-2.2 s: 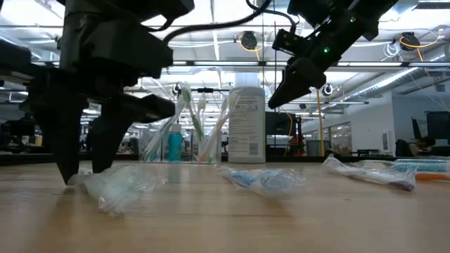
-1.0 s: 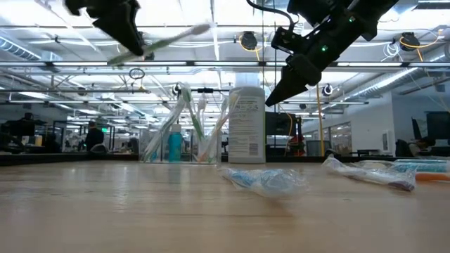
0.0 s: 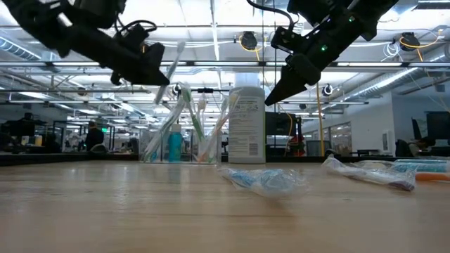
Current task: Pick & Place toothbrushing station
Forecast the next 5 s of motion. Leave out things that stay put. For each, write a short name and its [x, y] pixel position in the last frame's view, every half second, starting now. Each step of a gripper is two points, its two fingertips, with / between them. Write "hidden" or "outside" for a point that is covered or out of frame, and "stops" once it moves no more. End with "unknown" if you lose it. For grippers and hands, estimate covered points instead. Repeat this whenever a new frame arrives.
wrapped green toothbrush: [169, 73] [167, 97] [164, 122] [165, 126] stops
robot's left gripper: [168, 82]/[169, 82] [165, 111]/[166, 111] [159, 130]/[161, 130] [159, 135]/[161, 134] [160, 134]/[163, 134] [159, 128]/[168, 125] [161, 107]/[169, 103] [174, 94]/[179, 90] [172, 106]/[178, 103] [174, 117]/[177, 115] [171, 119]/[173, 118]
robot's right gripper: [266, 103]/[267, 102] [266, 103]/[267, 102] [267, 104]/[267, 102] [312, 133]/[308, 129] [356, 144]/[350, 139] [382, 144]/[377, 138] [379, 145]/[374, 139] [367, 145]/[362, 139] stops

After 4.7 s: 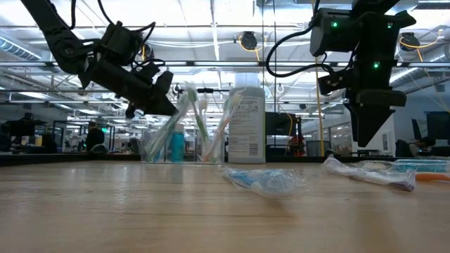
small blue mouthwash bottle: [424, 166] [424, 166] [424, 166] [424, 166] [424, 166] [424, 166] [410, 166] [389, 165] [388, 165] [378, 164] [336, 137]
robot's left gripper: [178, 112]/[178, 111] [169, 124]/[169, 124] [168, 121]/[173, 121] [159, 81]/[165, 78] [159, 61]/[164, 56] [159, 61]/[164, 56] [159, 62]/[164, 57] [158, 64]/[163, 59] [157, 70]/[162, 63] stops
robot's right gripper: [365, 145]/[359, 139] [356, 144]/[352, 139] [341, 142]/[338, 138] [390, 153]/[386, 149] [429, 151]/[434, 146] outside outside [421, 179]/[423, 176] [389, 141]/[393, 144] [399, 167]/[407, 167] [360, 171]/[365, 170]

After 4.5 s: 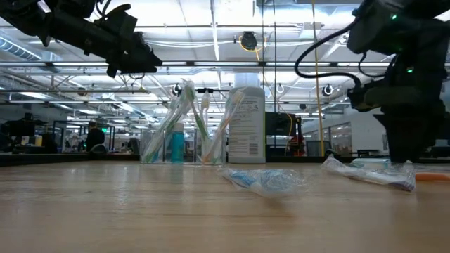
small blue mouthwash bottle: [378, 164] [336, 137] [294, 110] [252, 82] [241, 96] [232, 106] [230, 100] [228, 95] [229, 98] [228, 95] [225, 92]
robot's left gripper: [157, 69]/[162, 62] [158, 68]/[163, 62] [158, 70]/[163, 63] [160, 70]/[165, 63] [163, 69]/[167, 60] [179, 31]/[175, 12] [211, 77]/[217, 64] [218, 86]/[223, 71] [229, 86]/[235, 69] [221, 97]/[229, 82] [223, 102]/[233, 92]
robot's right gripper: [399, 167]/[407, 167] [360, 171]/[365, 170] [310, 155]/[312, 155] [257, 96]/[258, 92] [250, 103]/[245, 91] [234, 104]/[230, 92] [232, 98]/[229, 87] [231, 94]/[228, 82] [232, 98]/[229, 86] [230, 97]/[227, 85] [227, 92]/[224, 80]

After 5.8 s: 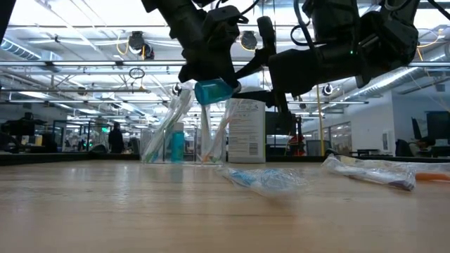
small blue mouthwash bottle: [221, 90] [218, 93] [217, 96] [216, 98] [220, 96] [227, 60] [184, 53] [168, 82] [181, 104] [190, 111] [191, 128]
robot's left gripper: [226, 95]/[234, 87] [228, 96]/[233, 90] [228, 96]/[232, 93] [227, 97]/[231, 94] [231, 94]/[230, 93] [261, 54]/[260, 52] [197, 22]/[200, 22] [186, 76]/[191, 77] [187, 95]/[193, 94] [194, 103]/[200, 103] [197, 120]/[203, 120]
robot's right gripper: [227, 94]/[224, 82] [227, 95]/[225, 83] [232, 98]/[229, 82] [233, 98]/[231, 80] [250, 107]/[247, 92] [254, 113]/[250, 98] stops

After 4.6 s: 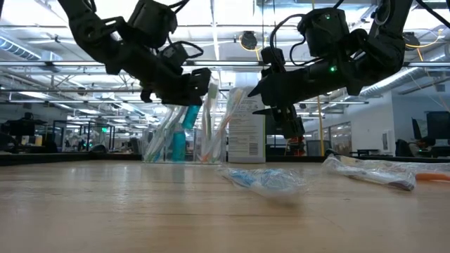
small blue mouthwash bottle: [192, 113] [191, 131] [186, 143] stops
wrapped blue toothbrush: [262, 181] [262, 181] [262, 181] [262, 181] [262, 181] [262, 181] [261, 181] [260, 181] [257, 180] [249, 180] [246, 180]
robot's left gripper: [196, 103]/[201, 102] [197, 120]/[203, 120] [194, 121]/[206, 121] [197, 106]/[209, 104] [213, 19]/[216, 7] [218, 53]/[210, 48] [240, 105]/[225, 103] [256, 160]/[236, 170] [250, 157]/[242, 161] [252, 52]/[252, 52] [220, 18]/[220, 18]
robot's right gripper: [252, 113]/[249, 98] [252, 113]/[249, 98] [252, 113]/[249, 98] [252, 113]/[249, 98] [215, 91]/[218, 83] [249, 135]/[248, 128] [279, 77]/[281, 81] [288, 85]/[291, 91] [289, 82]/[292, 91] [295, 81]/[295, 90] [297, 79]/[293, 86]

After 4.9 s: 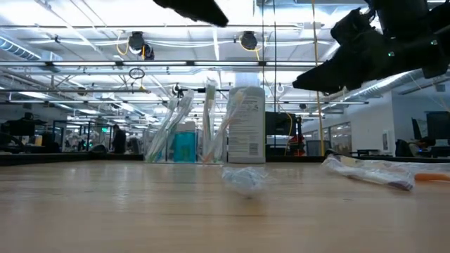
wrapped purple toothbrush: [369, 174] [369, 174] [374, 174] [376, 170] [374, 169] [372, 170] [353, 153] [321, 123] [290, 93] [252, 90] [212, 93]
wrapped orange toothbrush: [404, 171] [404, 171] [406, 171] [406, 172] [403, 171] [400, 169] [398, 168] [395, 168] stops
robot's left gripper: [227, 25]/[227, 25] [210, 24]/[209, 24] [207, 26]/[207, 25] [207, 27]/[207, 26] [205, 28]/[205, 28] [204, 30]/[203, 29] [204, 30]/[203, 29] [204, 30]/[203, 29] [172, 20]/[171, 19] [171, 9]/[170, 8] [169, 10]/[169, 9]
robot's right gripper: [297, 79]/[293, 84] [313, 127]/[314, 130] [330, 152]/[336, 157] [326, 174]/[330, 178] [315, 163]/[315, 163] [298, 127]/[296, 132] [309, 151]/[306, 160] [302, 170]/[300, 173] [255, 81]/[255, 83] [210, 1]/[211, 2] [200, 48]/[201, 48]

